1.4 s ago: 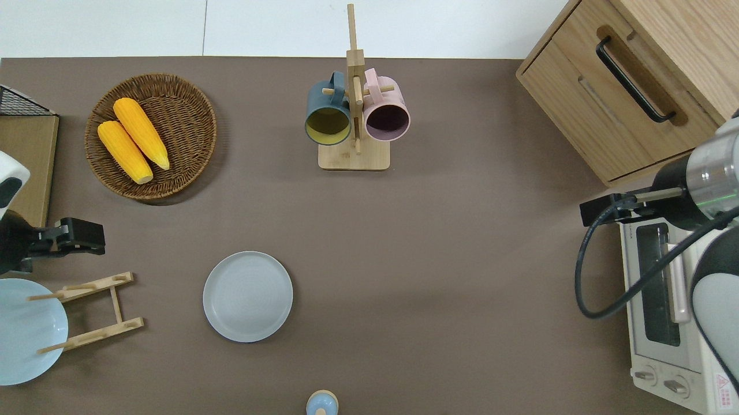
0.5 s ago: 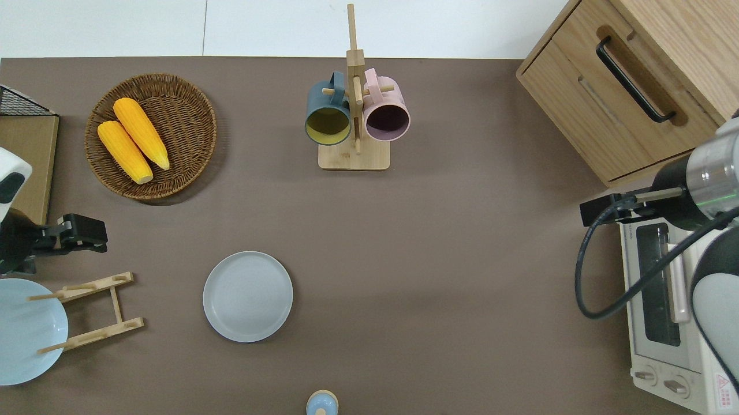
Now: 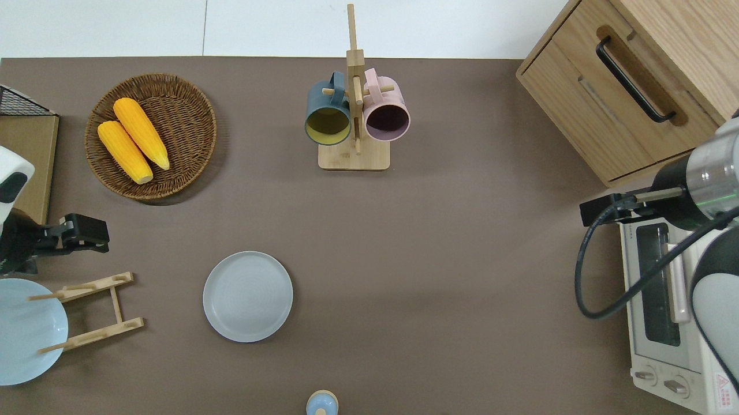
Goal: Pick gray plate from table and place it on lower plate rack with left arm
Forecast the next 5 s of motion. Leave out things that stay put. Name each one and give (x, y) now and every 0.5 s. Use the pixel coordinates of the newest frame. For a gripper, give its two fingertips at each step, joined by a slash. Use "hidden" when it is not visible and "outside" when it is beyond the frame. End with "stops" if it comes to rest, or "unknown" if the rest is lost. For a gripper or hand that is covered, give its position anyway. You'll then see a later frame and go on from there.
left gripper: (106, 226)/(107, 247) (121, 229)/(121, 248) (135, 232)/(135, 250) (159, 238)/(159, 253) (187, 256)/(187, 269) (209, 288)/(209, 299) (223, 294)/(223, 307) (226, 293)/(226, 305) (223, 293)/(223, 303) (221, 292)/(221, 301) (217, 286)/(217, 295)

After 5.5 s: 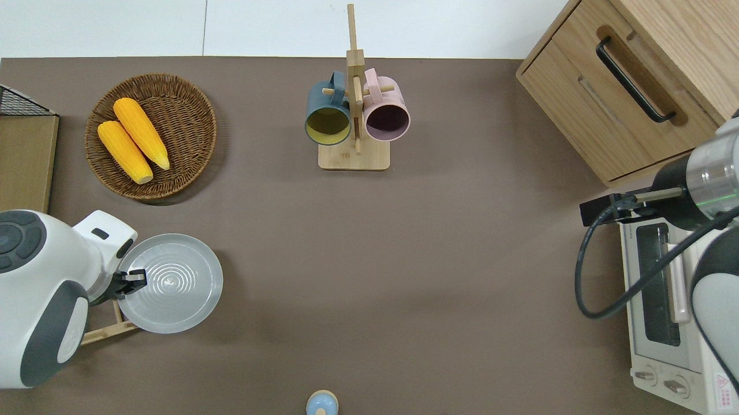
gray plate: (170, 282) (131, 299) (92, 316) (75, 318) (69, 312) hidden (83, 306) stops
left gripper: (146, 273)/(146, 282) (112, 277)/(112, 285) (78, 280)/(78, 288) (73, 276)/(73, 284) (81, 271)/(81, 279) (97, 269)/(97, 277) (106, 272)/(106, 280) (107, 275)/(107, 283) (106, 274)/(110, 285) (132, 242)/(144, 261) (136, 232)/(147, 253)

